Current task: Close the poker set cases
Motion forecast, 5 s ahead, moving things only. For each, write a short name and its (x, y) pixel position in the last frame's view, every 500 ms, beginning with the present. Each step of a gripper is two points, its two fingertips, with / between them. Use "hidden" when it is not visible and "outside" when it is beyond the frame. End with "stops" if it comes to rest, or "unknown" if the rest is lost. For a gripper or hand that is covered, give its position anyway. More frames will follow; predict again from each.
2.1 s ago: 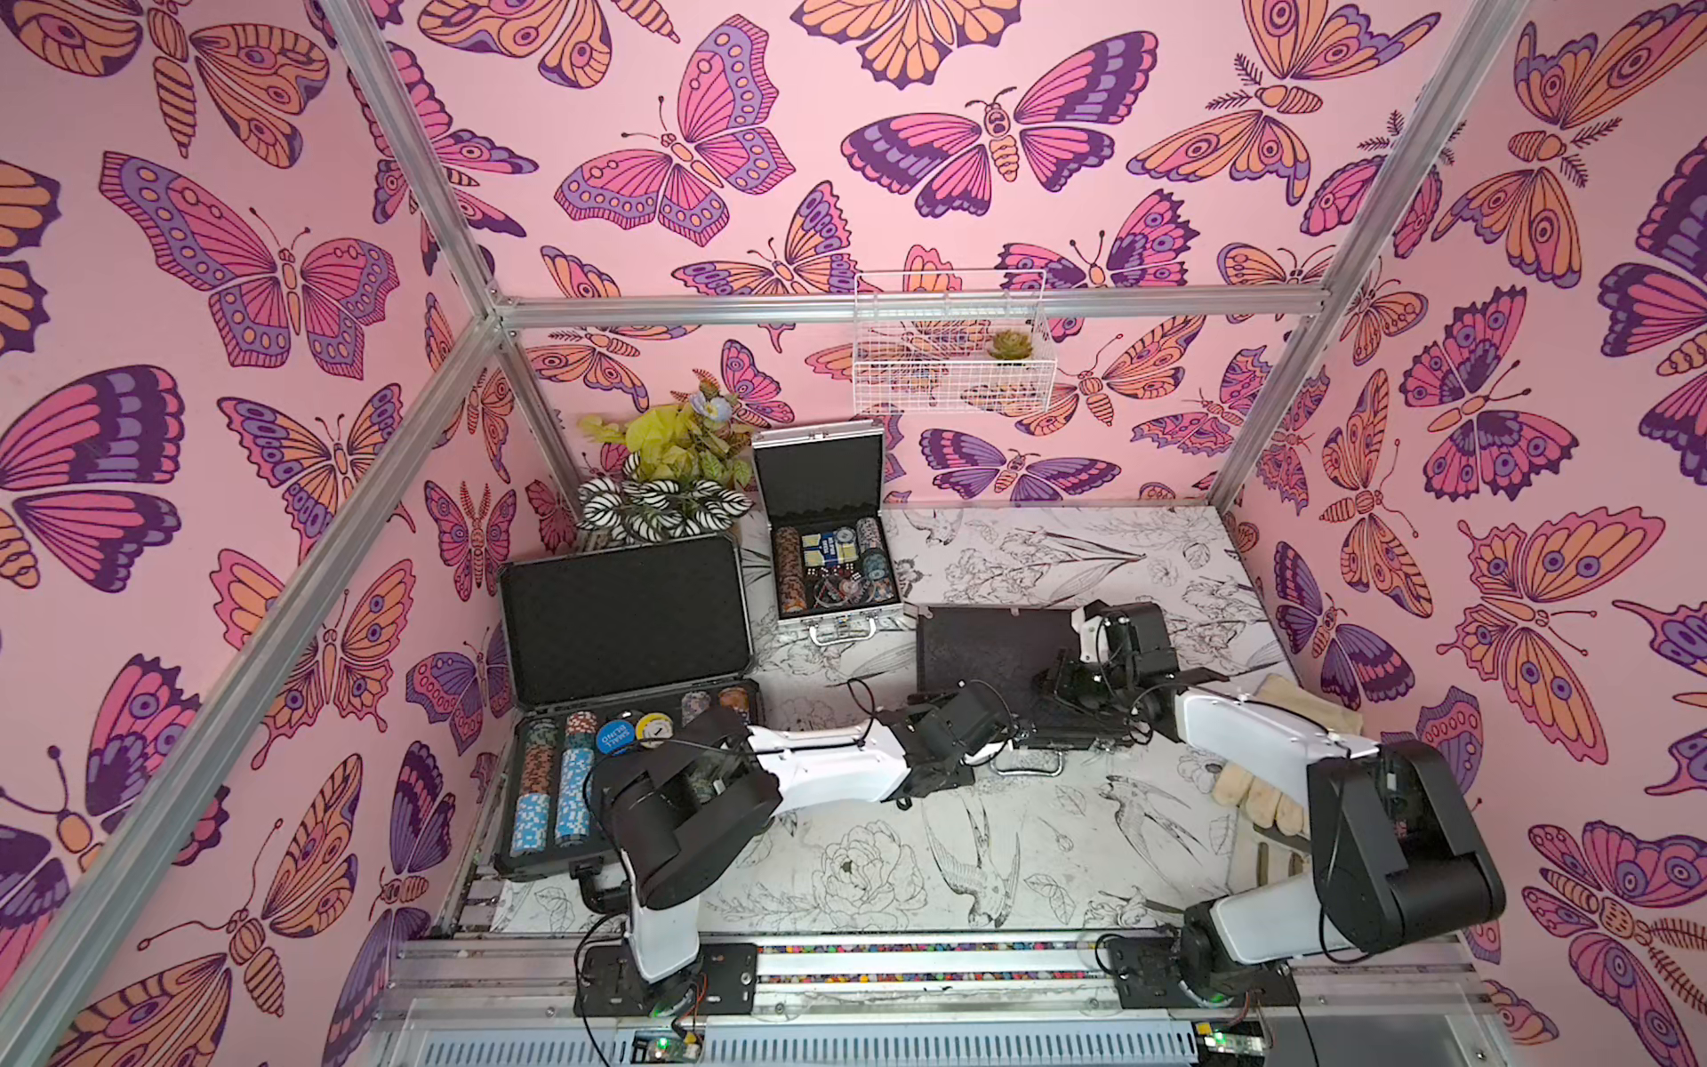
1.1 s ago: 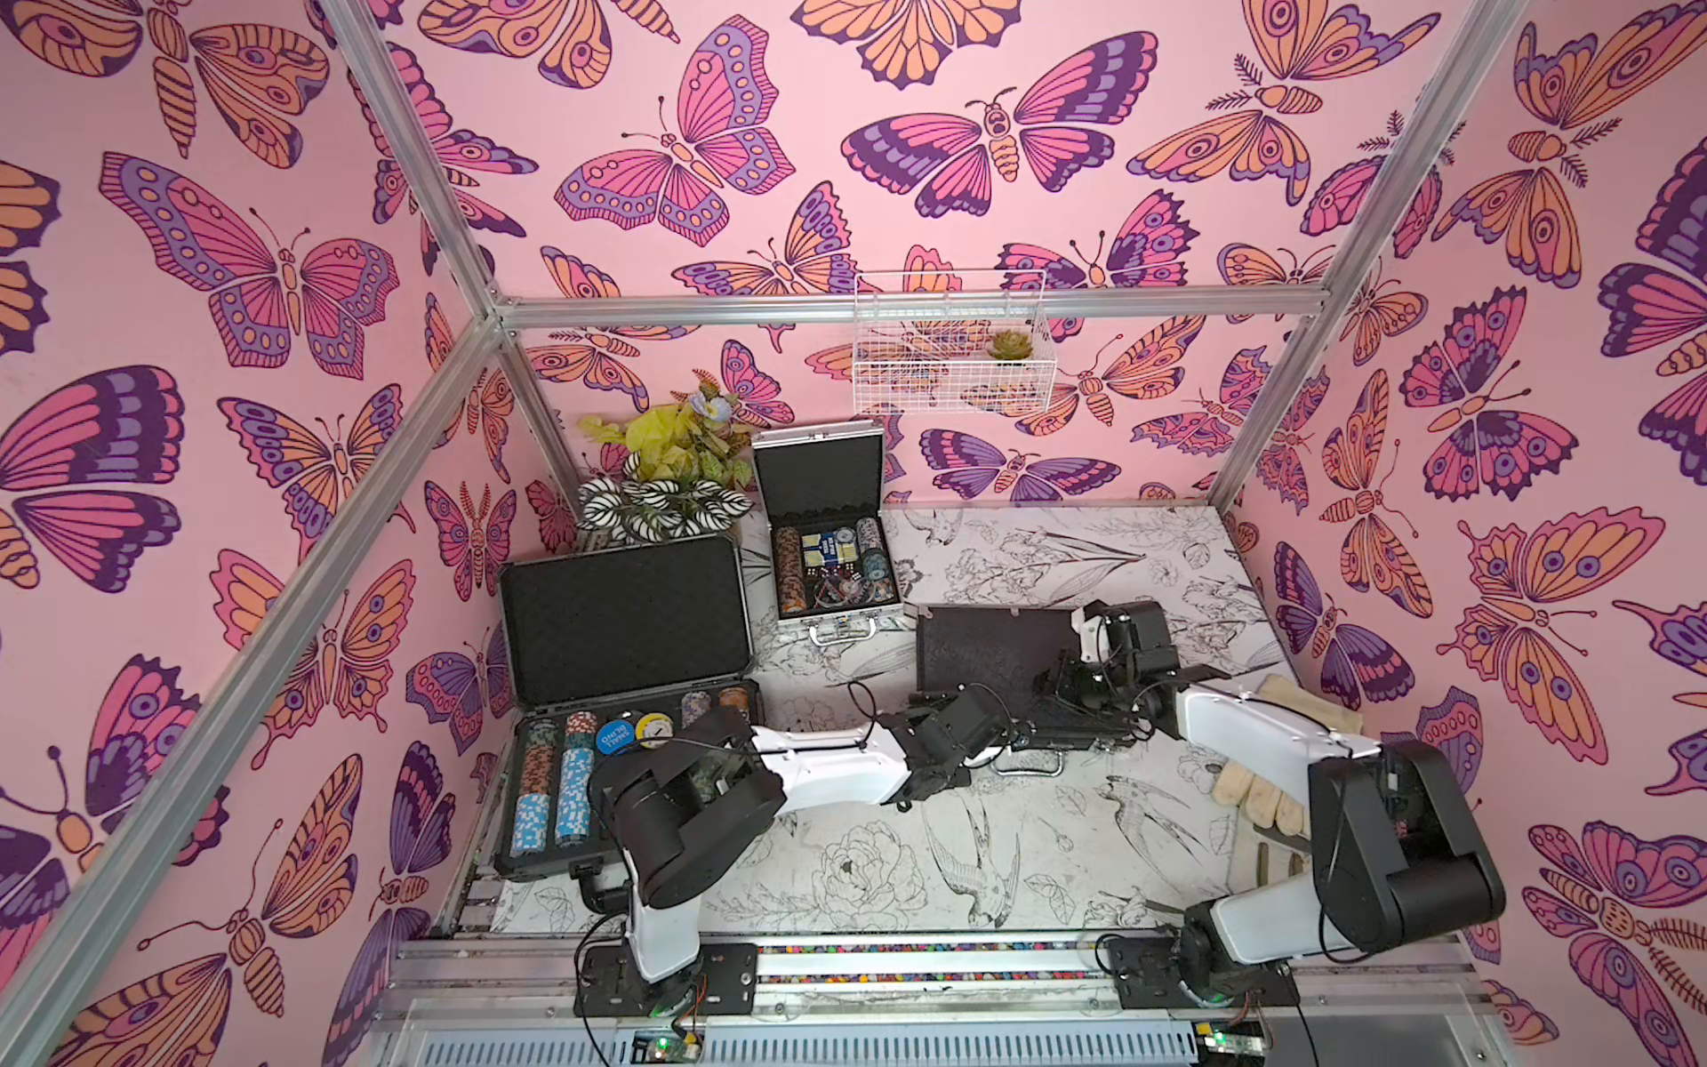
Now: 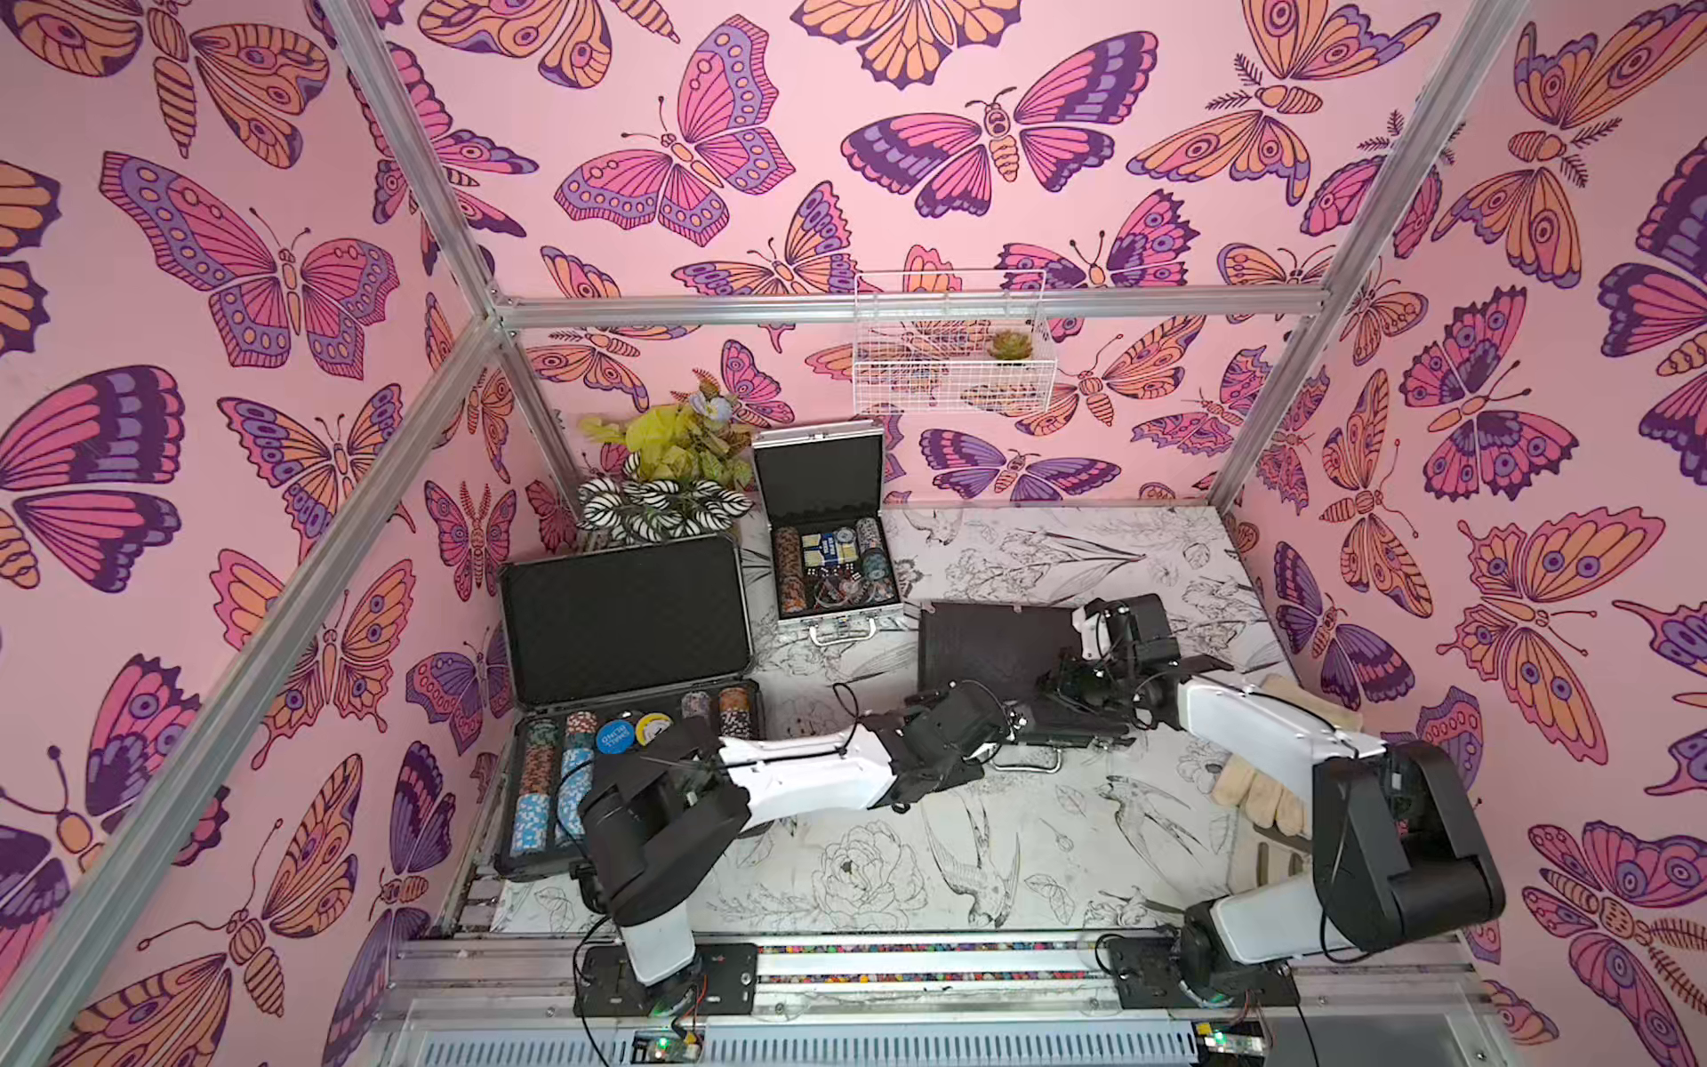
robot's left gripper: (945, 698)/(963, 750) (930, 689)/(956, 728) (910, 677)/(942, 700) (927, 667)/(955, 683) (929, 679)/(953, 694) stops
robot's right gripper: (1037, 683)/(1038, 683) (1038, 682)/(1040, 683) (1048, 692)/(1050, 693) (1071, 696)/(1072, 696) (1095, 727)/(1096, 728) (1107, 748)/(1108, 748) (1098, 750)/(1100, 751) (1100, 748)/(1101, 748) (1096, 758)/(1096, 759) (1091, 753)/(1098, 757) (1084, 724)/(1119, 752)

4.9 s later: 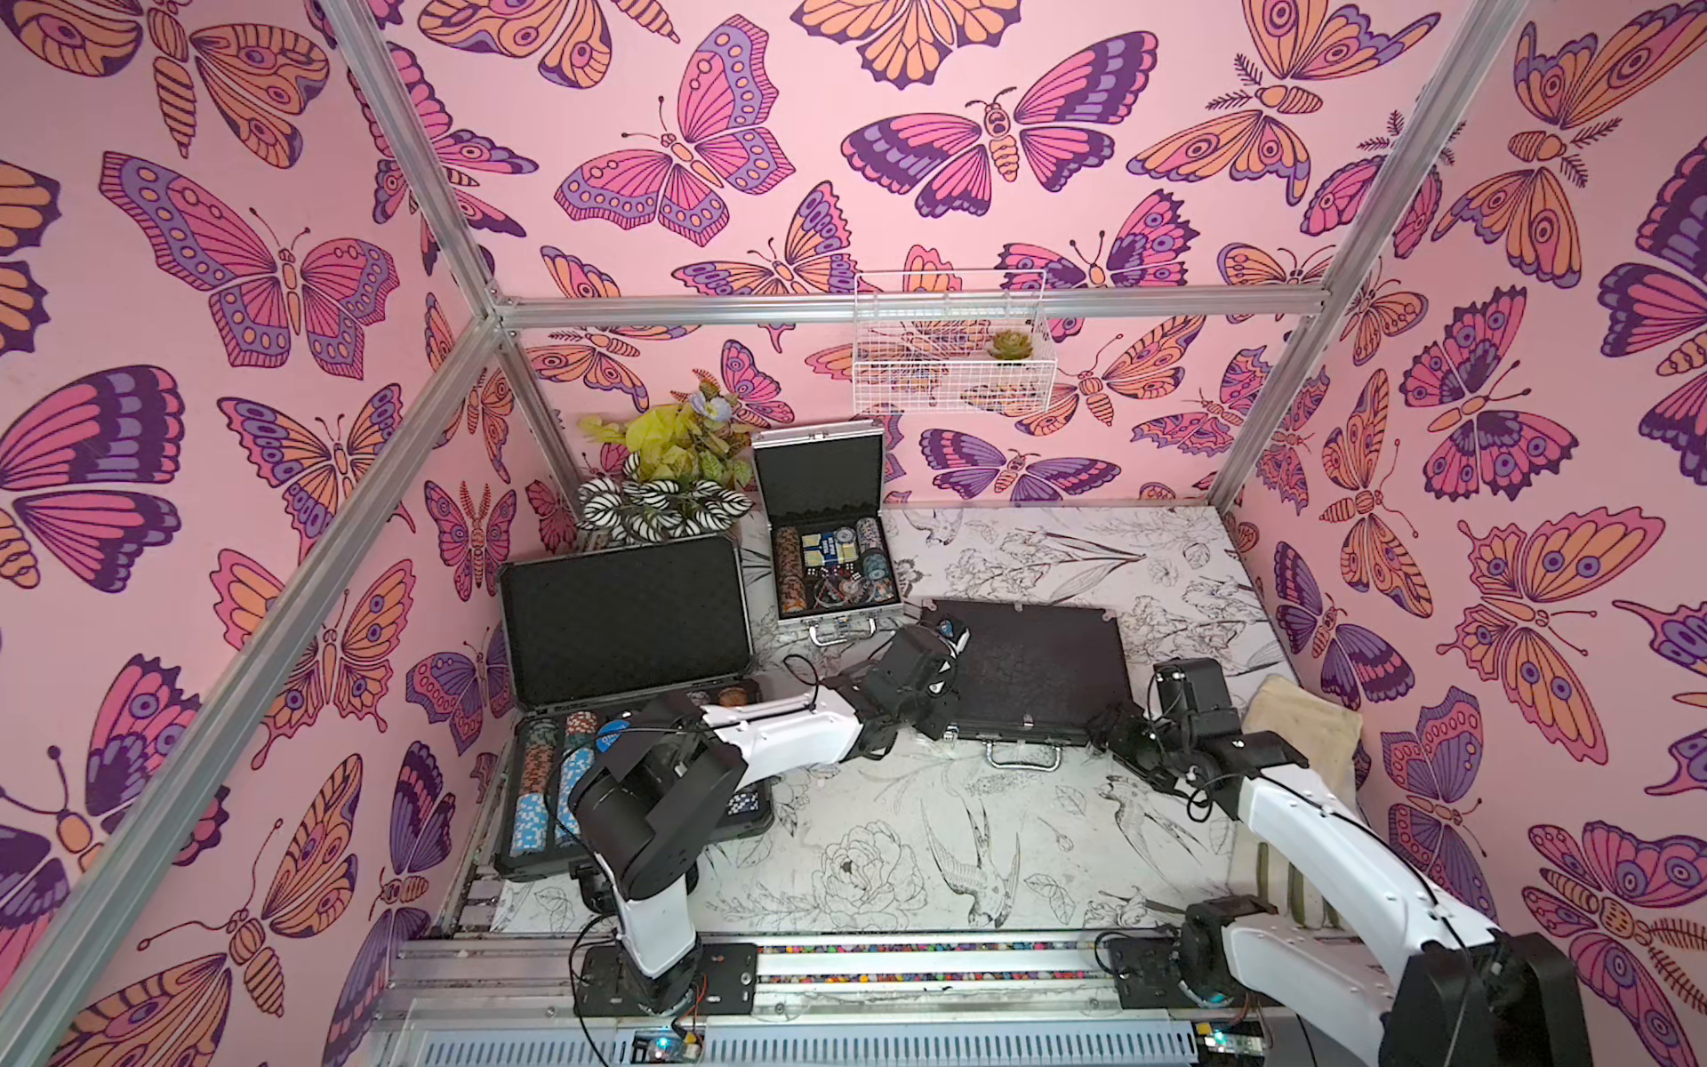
robot's right gripper: (1086, 726)/(1116, 748) (1083, 726)/(1114, 763) (1094, 719)/(1117, 766) (1086, 712)/(1106, 760) (1089, 707)/(1106, 753) (1091, 701)/(1107, 747) (1077, 705)/(1095, 753) (1075, 698)/(1089, 740) stops

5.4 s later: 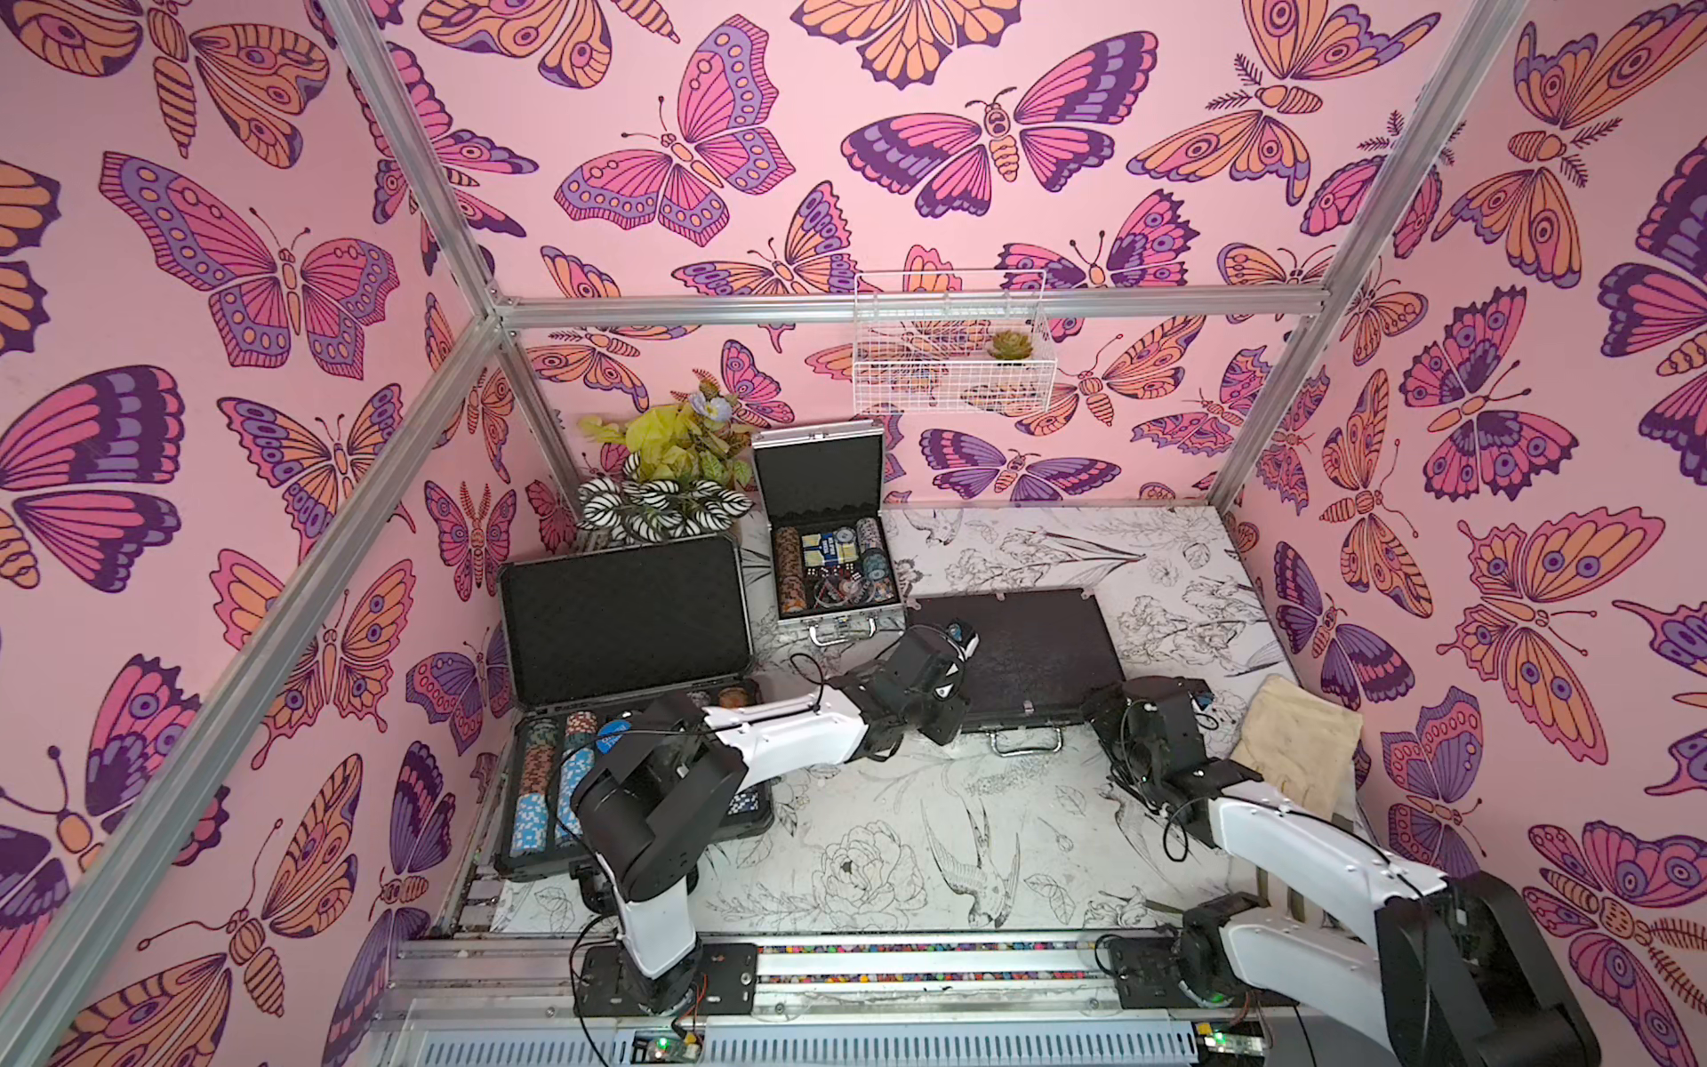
robot's left gripper: (936, 686)/(967, 706) (922, 673)/(956, 691) (924, 674)/(954, 689) (913, 642)/(954, 659) (897, 581)/(938, 591) (908, 594)/(944, 607) (928, 607)/(956, 624) (939, 639)/(966, 657) (938, 642)/(970, 664) (932, 626)/(966, 644) (935, 648)/(964, 666)
robot's right gripper: (1088, 693)/(1113, 734) (1076, 692)/(1103, 728) (1071, 678)/(1092, 710) (1074, 682)/(1104, 716) (1029, 699)/(1064, 720) (1019, 707)/(1057, 726) (1053, 701)/(1096, 724) (1085, 710)/(1129, 739) (1111, 708)/(1154, 742) (1103, 703)/(1148, 733) (1111, 663)/(1155, 692)

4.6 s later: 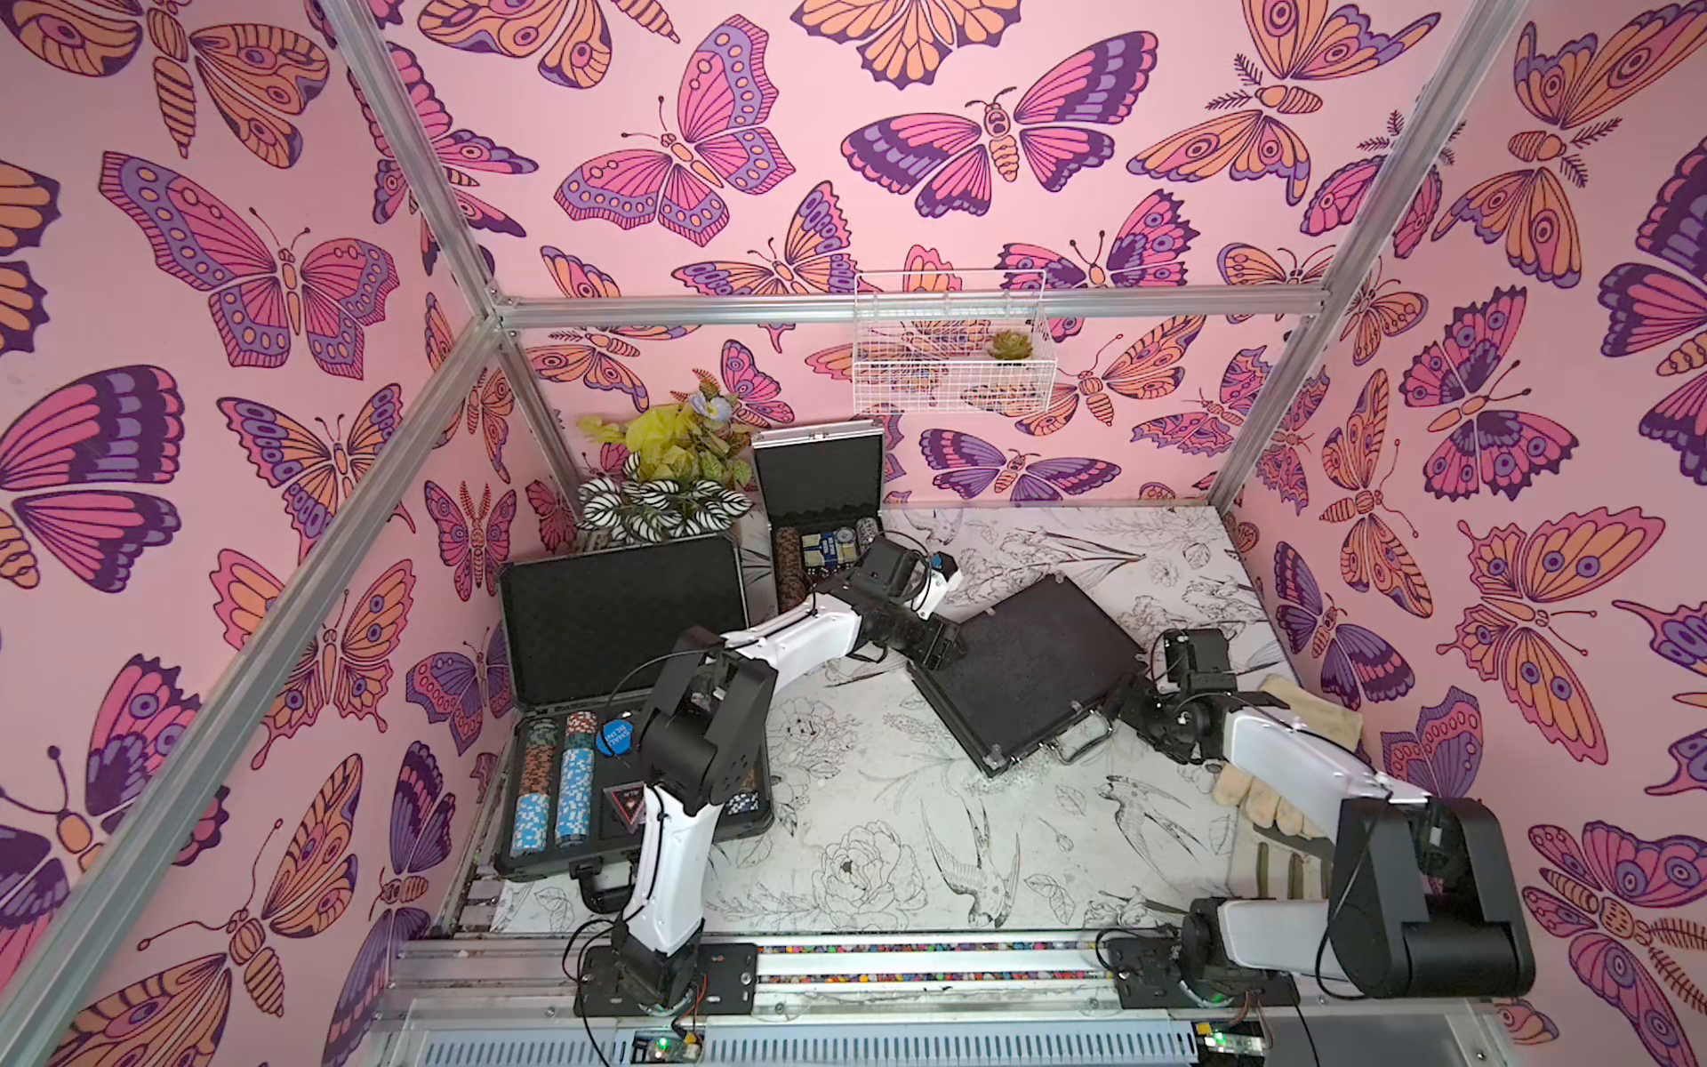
robot's right gripper: (1104, 701)/(1148, 730) (1105, 657)/(1149, 686) (1098, 651)/(1140, 688) (1098, 659)/(1136, 699) (1096, 660)/(1130, 700) (1100, 658)/(1126, 694) (1099, 656)/(1123, 691) (1111, 658)/(1139, 692) (1099, 658)/(1123, 692) stops

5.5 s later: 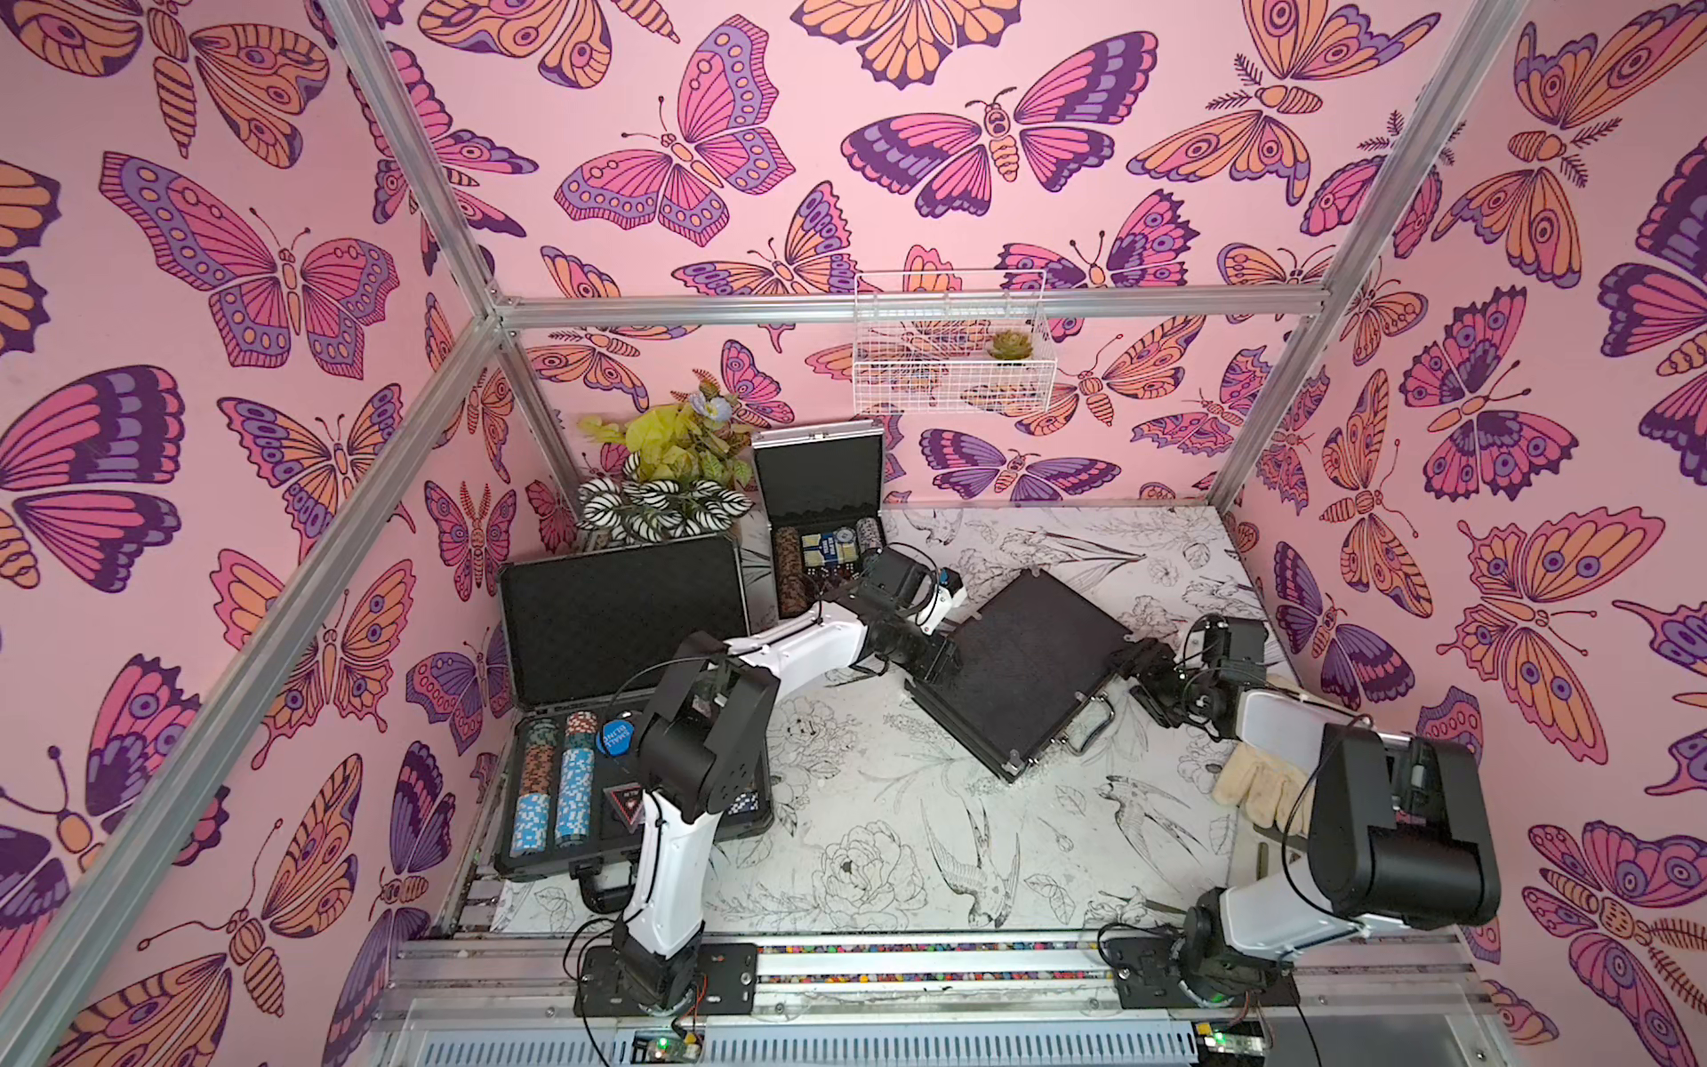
medium black poker case: (1019, 672) (1019, 672) (1019, 672) (1019, 672) (1019, 672) (1021, 672) (1024, 672) (1026, 670) (1042, 659) (1061, 646) (1075, 631)
robot's left gripper: (936, 654)/(963, 670) (935, 653)/(962, 669) (925, 649)/(958, 663) (901, 640)/(940, 648) (891, 665)/(929, 665) (911, 729)/(945, 720) (934, 721)/(967, 710) (936, 711)/(968, 702) (943, 686)/(975, 680) (957, 650)/(991, 648) (972, 627)/(1004, 625)
robot's right gripper: (1108, 657)/(1130, 688) (1120, 675)/(1140, 692) (1088, 729)/(1101, 737) (1082, 716)/(1102, 726) (1087, 709)/(1114, 721) (1117, 639)/(1160, 661) (1113, 596)/(1154, 617) (1091, 597)/(1124, 619) (1119, 616)/(1151, 640) (1115, 679)/(1145, 709) (1082, 674)/(1109, 709)

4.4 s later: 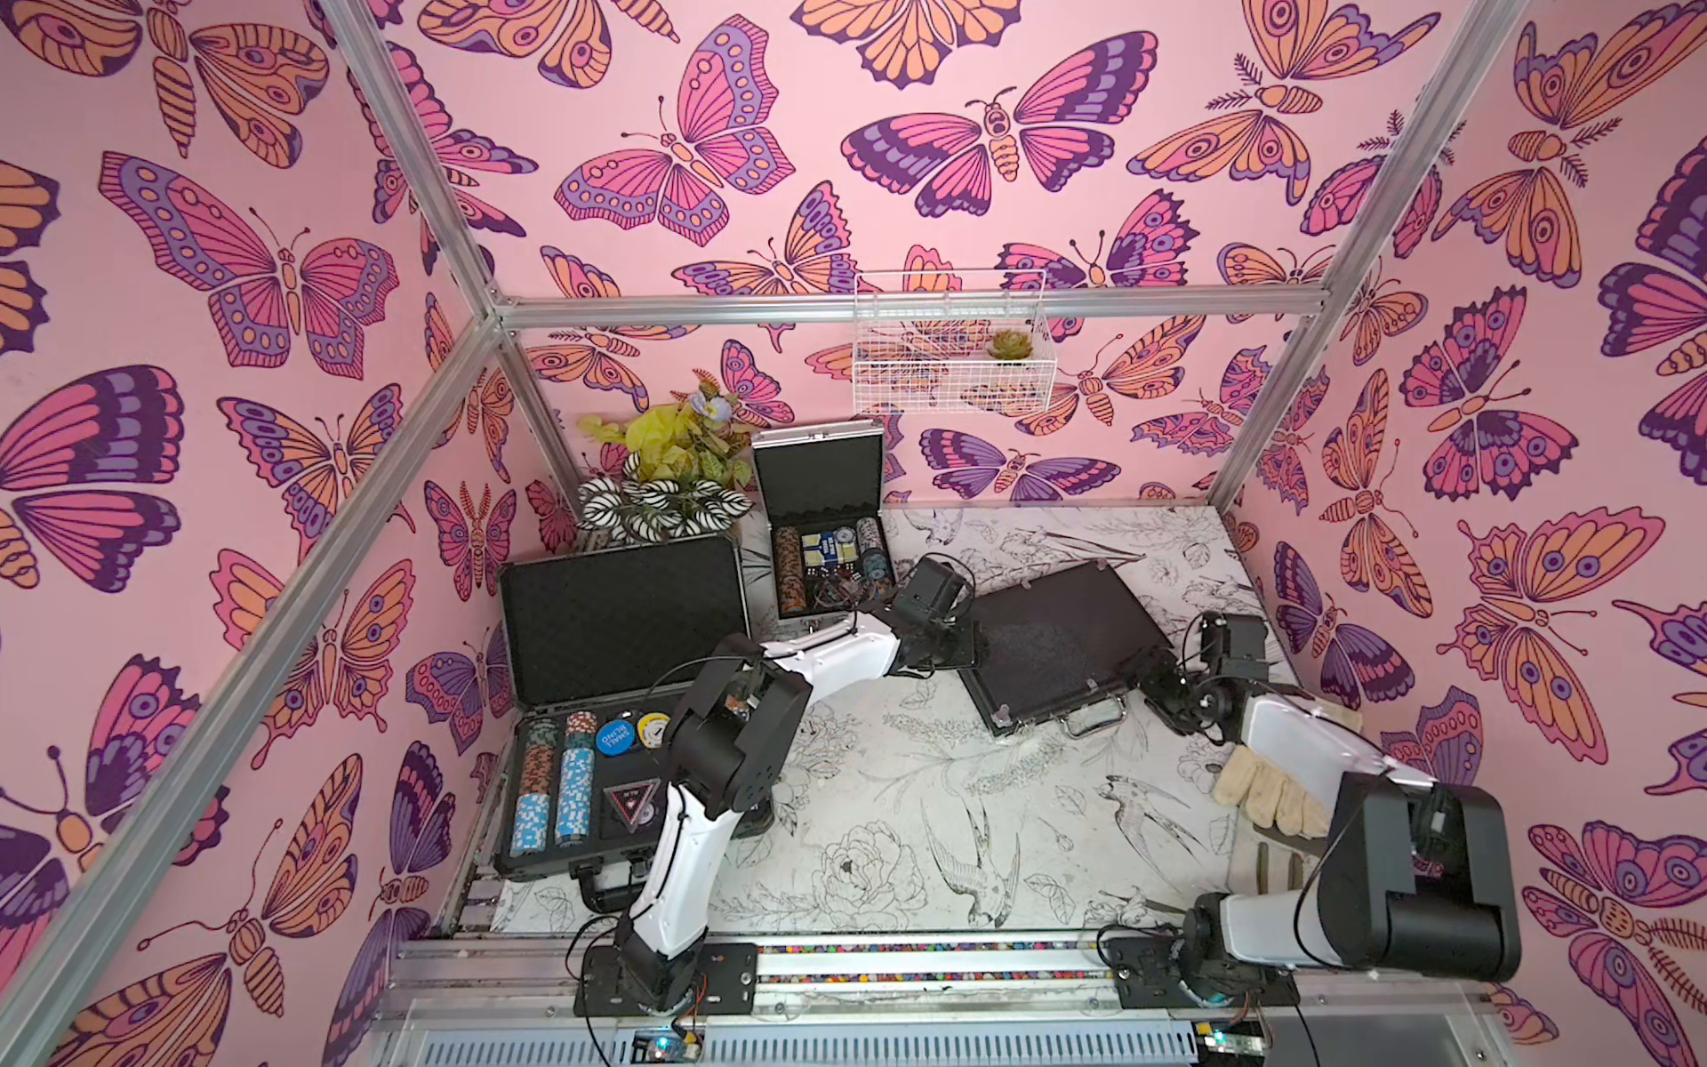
medium black poker case: (1059, 648) (1075, 632) (1073, 623) (1070, 607) (1069, 581) (1063, 555) stops
robot's left gripper: (956, 654)/(989, 652) (972, 628)/(1004, 625) (938, 642)/(973, 641) (907, 649)/(943, 649) (894, 650)/(930, 649) (880, 653)/(918, 651) (844, 642)/(879, 641) (858, 634)/(883, 632) (865, 626)/(886, 624) (871, 623)/(883, 622) (883, 650)/(895, 651)
robot's right gripper: (1116, 667)/(1147, 697) (1087, 678)/(1114, 712) (1068, 662)/(1090, 698) (1057, 633)/(1072, 669) (1060, 602)/(1072, 636) (1051, 574)/(1061, 606) (1036, 569)/(1057, 599) (987, 571)/(1015, 589) (972, 593)/(999, 608) (978, 593)/(1004, 608) (985, 602)/(1012, 617)

